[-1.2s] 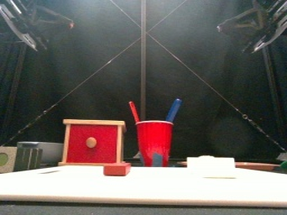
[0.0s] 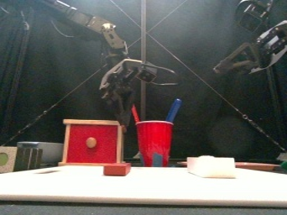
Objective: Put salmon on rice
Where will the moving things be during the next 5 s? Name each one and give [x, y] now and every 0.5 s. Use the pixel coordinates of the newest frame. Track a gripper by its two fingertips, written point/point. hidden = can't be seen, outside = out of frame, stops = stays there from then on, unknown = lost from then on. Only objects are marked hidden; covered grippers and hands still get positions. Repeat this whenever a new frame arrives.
red salmon block: [117, 169] [117, 169] [117, 169] [114, 169] [111, 169] [106, 169] [145, 141] [185, 134] [202, 141] [207, 146] [211, 150]
left gripper: [123, 130]/[125, 130] [107, 126]/[122, 124] [90, 133]/[135, 127] [91, 151]/[131, 148] [93, 169]/[127, 168] [98, 171]/[122, 171] [136, 147]/[160, 145] [172, 142]/[197, 138] [188, 149]/[212, 144] [192, 153]/[215, 149] [194, 156]/[219, 153]
right gripper: [214, 69]/[216, 72] [214, 78]/[216, 80] [214, 88]/[217, 90] [216, 90]/[219, 92] [218, 93]/[221, 95] [220, 95]/[222, 97] [221, 98]/[223, 100] [223, 103]/[225, 105] [224, 105]/[227, 108] stops

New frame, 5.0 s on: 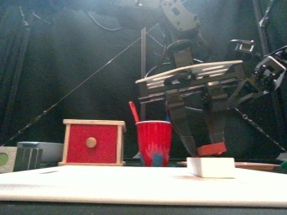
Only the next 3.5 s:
red salmon block: [211, 150] [202, 151] [194, 151] stops
white rice block: [211, 167] [201, 167] [195, 167] stops
left gripper: [195, 156]/[219, 153] [184, 156]/[224, 151] [179, 153]/[227, 144] [170, 116]/[213, 106] [149, 86]/[177, 74] [126, 57]/[136, 42] [98, 54]/[93, 34] [81, 53]/[68, 30]
right gripper: [225, 106]/[227, 109] [225, 107]/[227, 109] [225, 107]/[227, 109] [225, 108]/[228, 110] [224, 96]/[226, 98] [222, 81]/[224, 84] [218, 68]/[220, 71] [216, 60]/[218, 63]

